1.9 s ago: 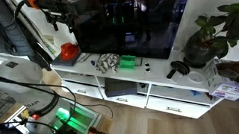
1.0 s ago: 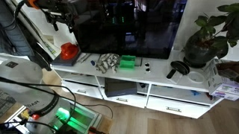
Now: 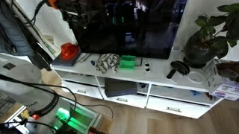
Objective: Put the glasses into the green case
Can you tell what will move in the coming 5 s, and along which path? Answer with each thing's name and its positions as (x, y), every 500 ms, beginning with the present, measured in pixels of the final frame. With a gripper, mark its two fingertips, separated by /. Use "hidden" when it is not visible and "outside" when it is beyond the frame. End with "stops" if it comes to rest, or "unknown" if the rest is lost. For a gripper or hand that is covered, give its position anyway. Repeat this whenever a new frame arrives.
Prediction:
gripper: (85, 32)/(73, 29) (108, 36)/(95, 33) (122, 41)/(111, 38) (138, 51)/(127, 48) (141, 53)/(130, 50) (142, 54)/(131, 51) (147, 60)/(137, 57) (150, 63)/(140, 59) (149, 65)/(141, 60) (149, 66)/(142, 61) (148, 64)/(145, 62)

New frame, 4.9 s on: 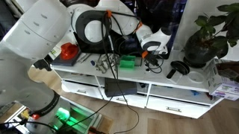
white-framed sunglasses: (148, 67) (156, 69) (154, 67) (148, 64) (139, 61) (133, 60) (126, 57) (126, 56) (127, 57) (128, 57) (129, 58)
gripper: (148, 65)/(145, 62) (146, 64)/(146, 63) (148, 61)/(147, 61) (141, 63)/(140, 63) (128, 60)/(128, 60) (127, 60)/(127, 60) (120, 58)/(119, 58) (120, 58)/(119, 58) (120, 60)/(120, 60) (122, 60)/(121, 60) (123, 60)/(123, 60)

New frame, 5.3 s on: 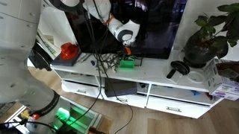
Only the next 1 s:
gripper: (124, 61)/(121, 61) (126, 58)/(118, 58) (126, 56)/(116, 55)

